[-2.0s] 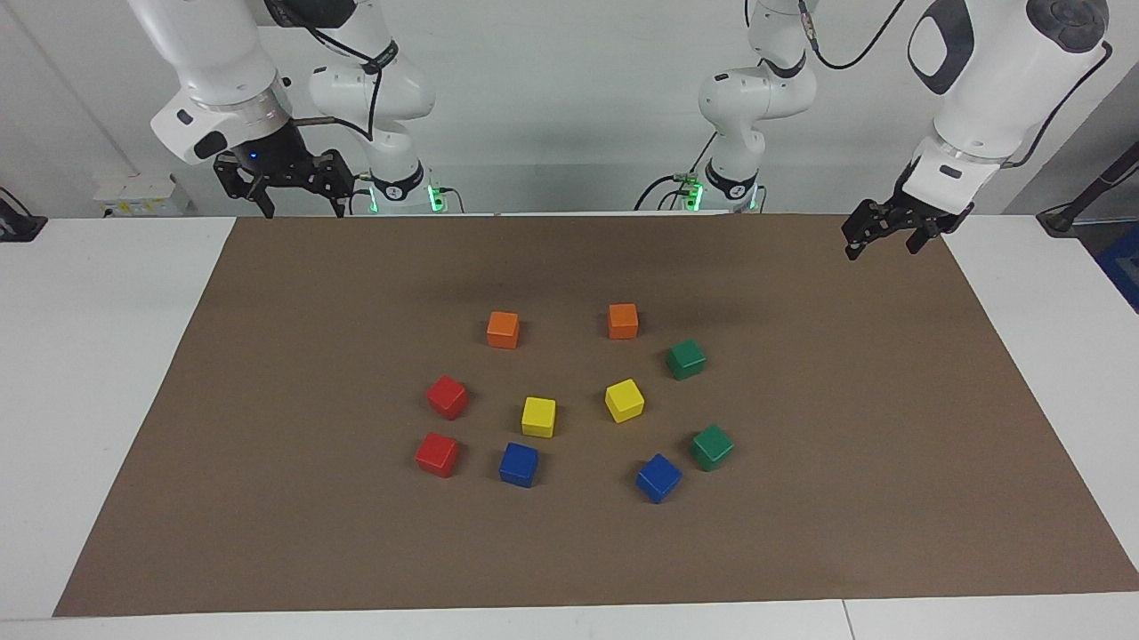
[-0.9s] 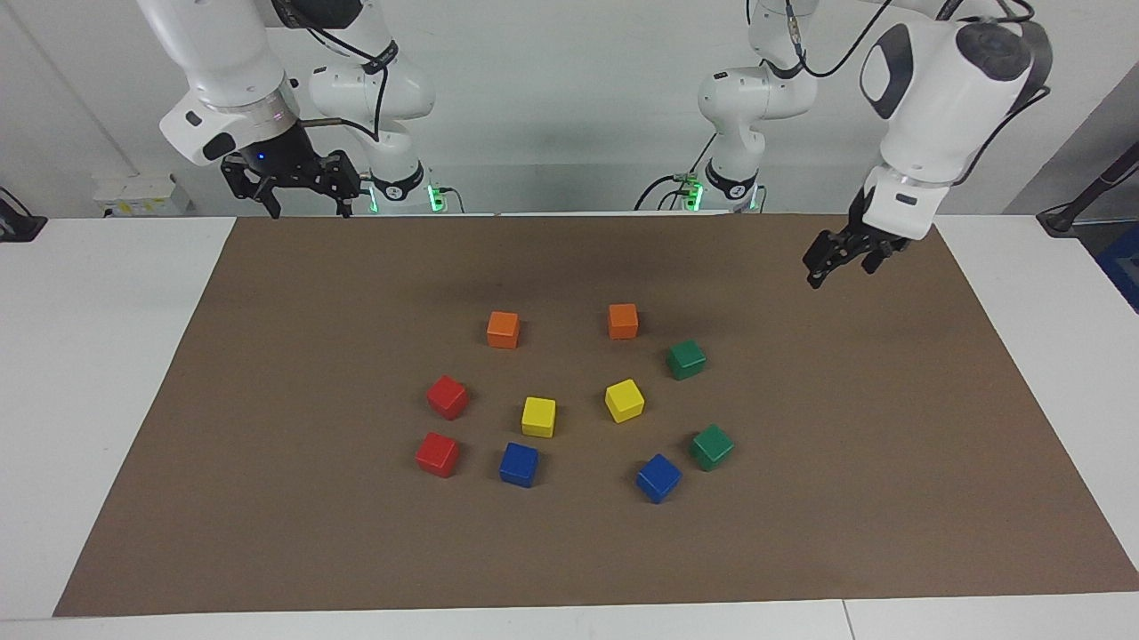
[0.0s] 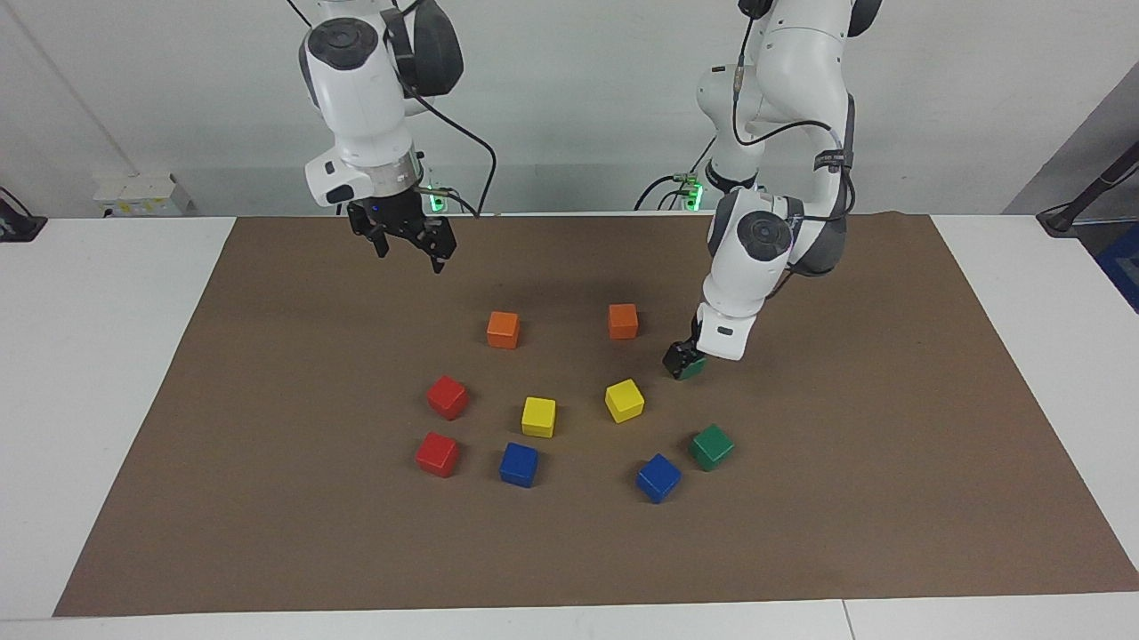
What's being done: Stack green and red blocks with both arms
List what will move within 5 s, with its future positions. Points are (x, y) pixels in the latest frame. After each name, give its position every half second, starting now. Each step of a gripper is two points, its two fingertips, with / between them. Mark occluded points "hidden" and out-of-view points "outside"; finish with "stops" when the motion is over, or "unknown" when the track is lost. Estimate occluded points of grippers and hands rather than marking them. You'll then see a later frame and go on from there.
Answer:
green block: (687, 359) (688, 359) (699, 357) (825, 346) (846, 349) (844, 356) (845, 368) stops
red block: (447, 396) (447, 396) (447, 396) (447, 396) (447, 396) (447, 396) (445, 397) (424, 391) (345, 398) (316, 403) (317, 405)
robot's left gripper: (677, 376)/(715, 357) (667, 378)/(704, 360) (691, 365)/(715, 356) (837, 348)/(862, 345) (834, 354)/(859, 353) (833, 360)/(859, 358) (850, 364)/(896, 361) (793, 403)/(835, 385) (728, 448)/(760, 416) (706, 466)/(738, 432) (697, 474)/(730, 442)
robot's right gripper: (385, 255)/(436, 269) (431, 313)/(467, 340) (435, 350)/(467, 378) (431, 367)/(464, 395) (426, 383)/(460, 411) (429, 391)/(462, 418) (438, 399)/(457, 415) (411, 391)/(435, 404) (311, 394)/(338, 401) (304, 407)/(331, 411) (298, 397)/(346, 405)

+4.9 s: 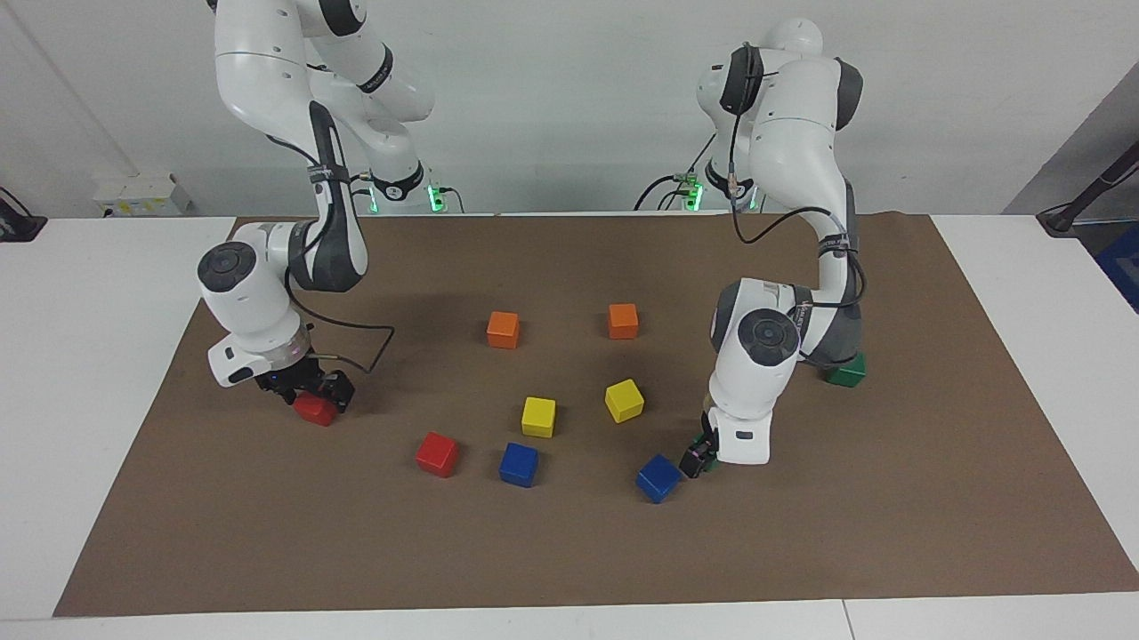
green block: (712, 446) (717, 439) (806, 357) (860, 327) (868, 336) (866, 345) (858, 352) stops
red block: (438, 453) (438, 453) (438, 453) (438, 453) (438, 453) (438, 453) (439, 453) (442, 455) (444, 457) (370, 421) (306, 382)
robot's left gripper: (697, 473)/(730, 441) (712, 463)/(731, 443) (809, 380)/(836, 367) (846, 336)/(874, 333) (855, 346)/(883, 346) (853, 356)/(881, 357) (843, 362)/(872, 365) (843, 362)/(873, 366) (838, 359)/(884, 365) (860, 319)/(912, 325) (888, 269)/(944, 272)
robot's right gripper: (294, 401)/(341, 409) (363, 366)/(413, 385) (401, 394)/(448, 416) (414, 431)/(461, 452) (414, 458)/(462, 478) (417, 467)/(464, 487) (413, 462)/(460, 482) (425, 459)/(469, 477) (432, 465)/(458, 476) (357, 429)/(387, 438) (294, 395)/(323, 404)

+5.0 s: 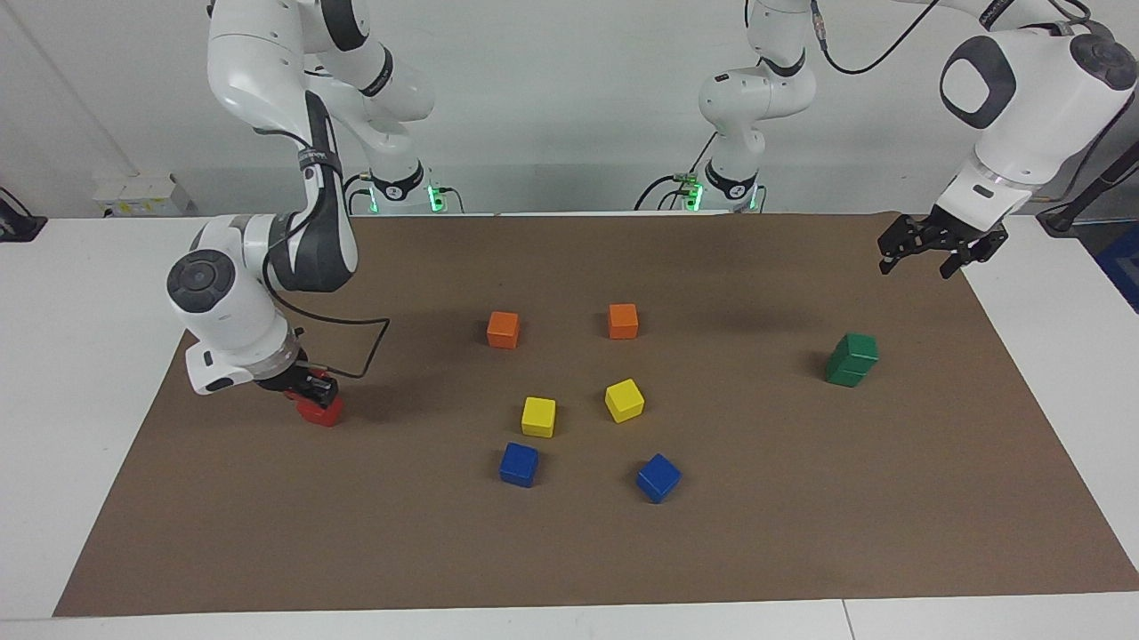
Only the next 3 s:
robot's left gripper: (888, 270)/(944, 273) (874, 273)/(927, 272) (874, 270)/(927, 269) (878, 258)/(932, 254) (857, 259)/(912, 255) stops
robot's right gripper: (296, 395)/(324, 404) (292, 397)/(320, 405) (296, 403)/(322, 413) (290, 399)/(326, 414) (283, 383)/(330, 401) (261, 273)/(321, 288) (262, 220)/(325, 227)

